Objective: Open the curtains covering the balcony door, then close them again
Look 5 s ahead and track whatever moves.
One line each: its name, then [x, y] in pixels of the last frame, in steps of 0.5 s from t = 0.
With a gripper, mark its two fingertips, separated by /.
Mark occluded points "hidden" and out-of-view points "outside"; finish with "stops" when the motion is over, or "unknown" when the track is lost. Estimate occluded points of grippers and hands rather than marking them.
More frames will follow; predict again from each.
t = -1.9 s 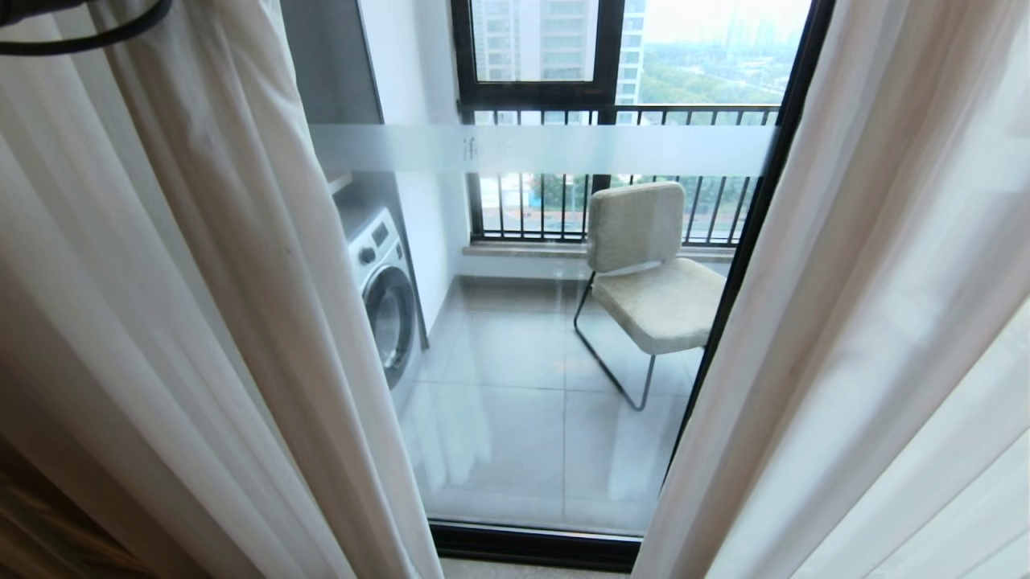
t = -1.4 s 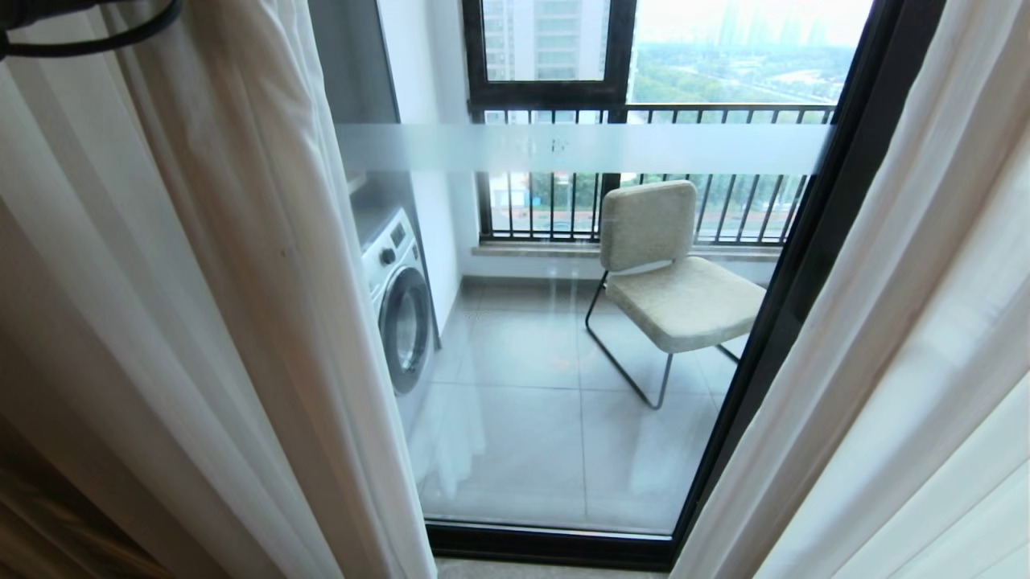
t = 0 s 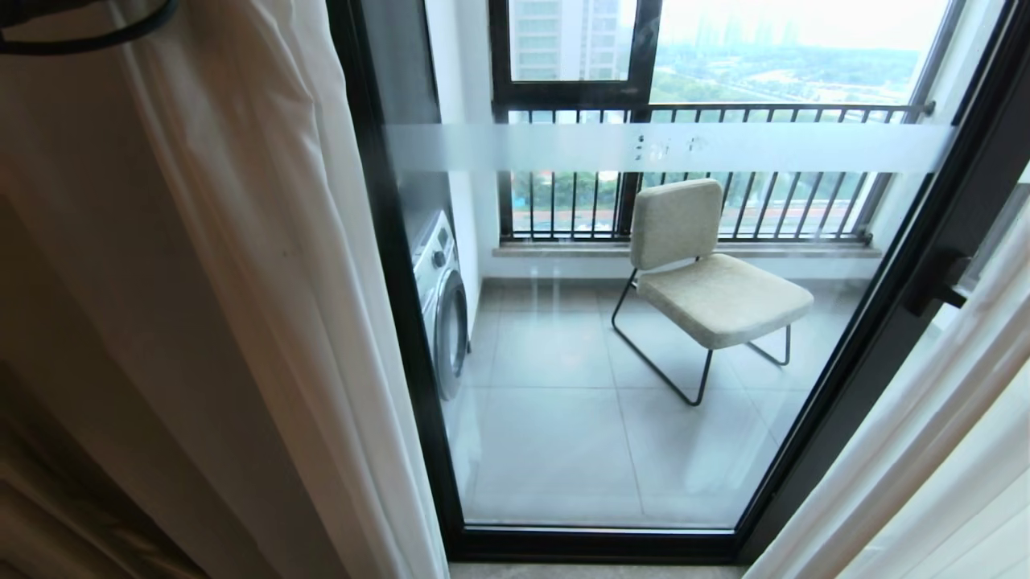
beige sheer curtain: [193, 298] [193, 298] [196, 298] [178, 305] [160, 317] [119, 351] [99, 379] [101, 377] stops

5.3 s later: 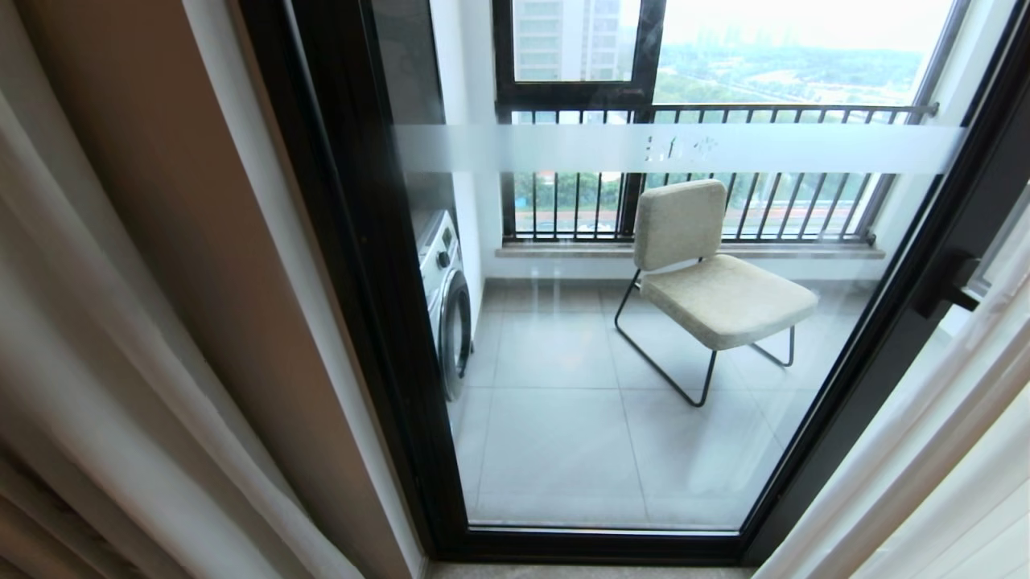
left gripper: outside outside outside outside outside [84, 220]/[87, 232] [111, 345]/[115, 358] [118, 491]/[123, 503] [90, 566]/[97, 576] outside outside

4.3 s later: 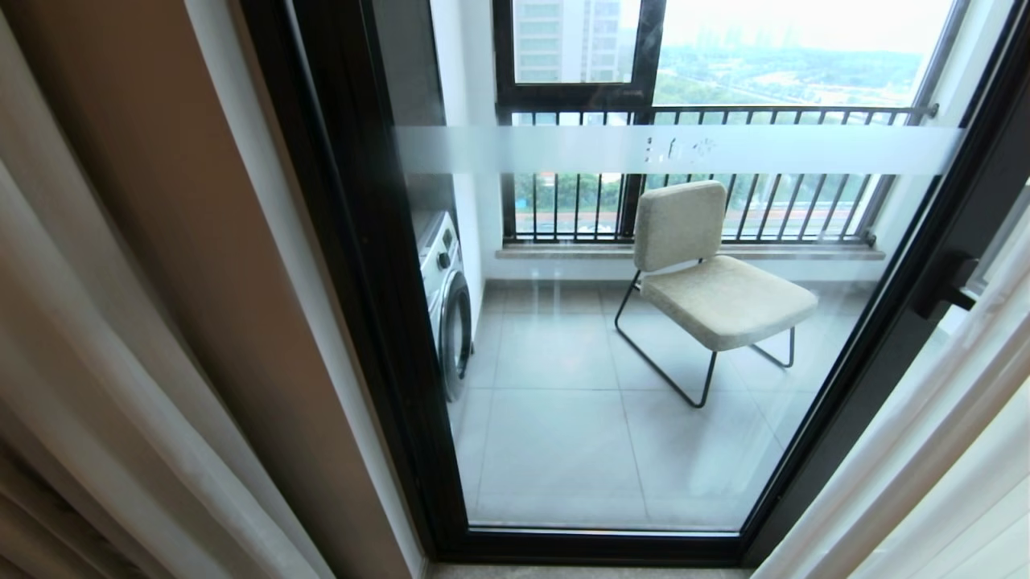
beige sheer curtain: [103, 373] [103, 373] [103, 373] [103, 373] [103, 373] [103, 373] [103, 373] [101, 377] [94, 406] [85, 437] [80, 457]
beige sheer curtain: [943, 460] [943, 460] [943, 460] [943, 460] [943, 460] [943, 460] [943, 460] [941, 453] [930, 415] [917, 372] [909, 347]

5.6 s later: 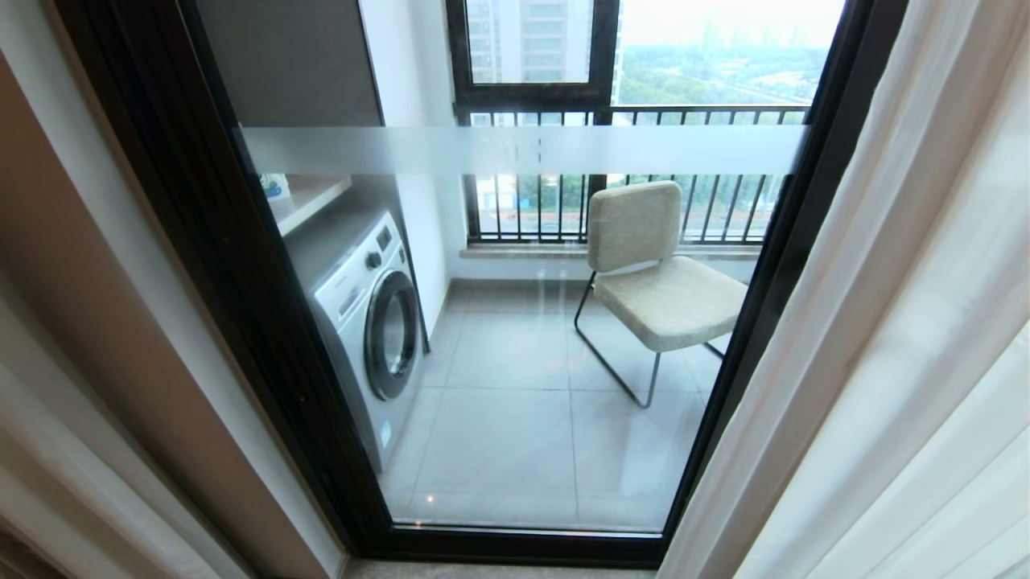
beige sheer curtain: [77, 466] [71, 486] stops
beige sheer curtain: [901, 338] [912, 357] stops

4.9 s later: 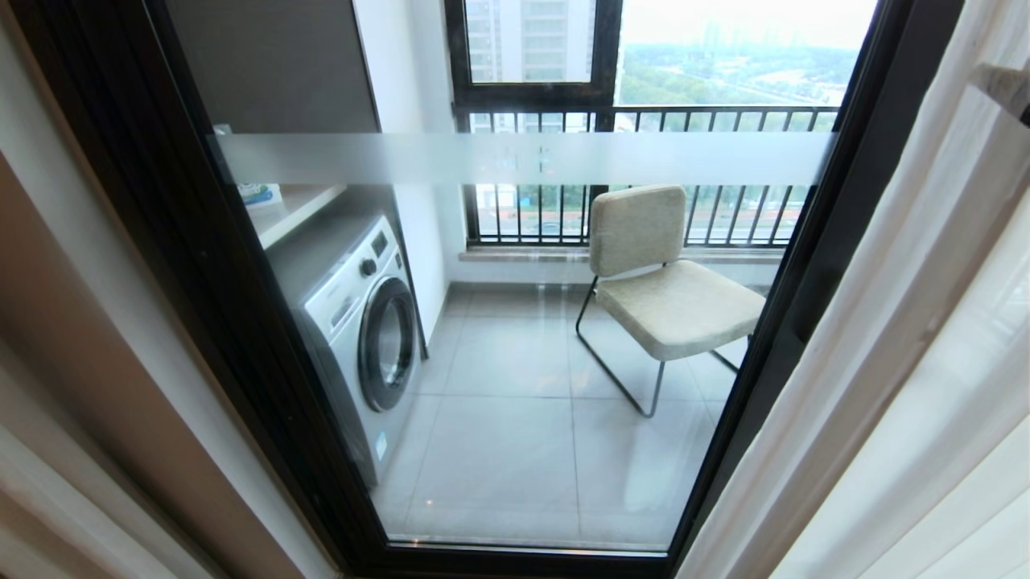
beige sheer curtain: [71, 487] [71, 487] [71, 487] [71, 487] [71, 487] [71, 487] [71, 487] [70, 488] [63, 502] [53, 517] [43, 531]
beige sheer curtain: [912, 357] [910, 354] [908, 351] [911, 355] [914, 360] [917, 364] [919, 366] [916, 362] [901, 338] [875, 318] [844, 304]

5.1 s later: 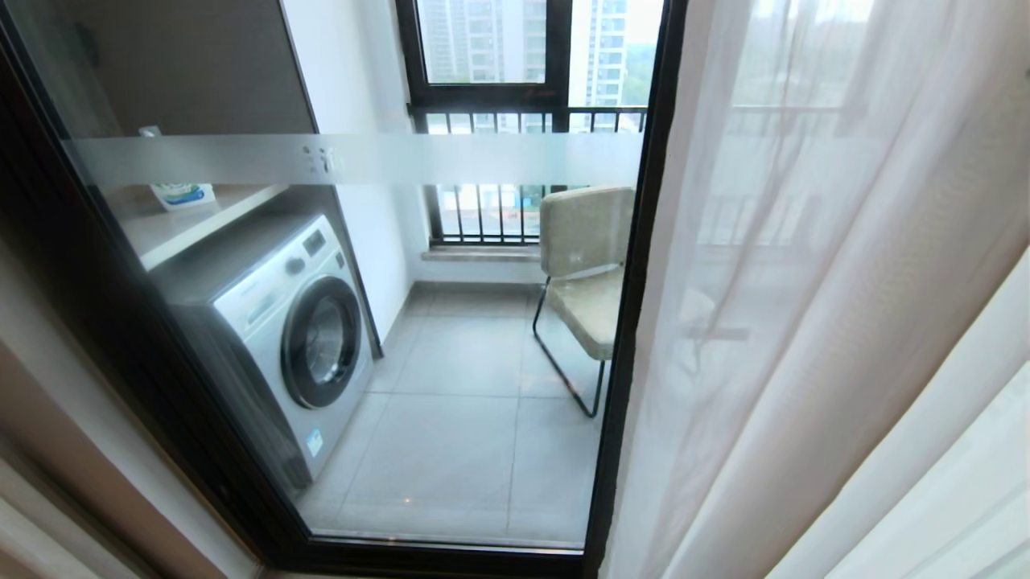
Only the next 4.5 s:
beige sheer curtain: [840, 302] [833, 298] [839, 297] [852, 300] [866, 302] [863, 302] [855, 302] [861, 302] [892, 314] [891, 315]

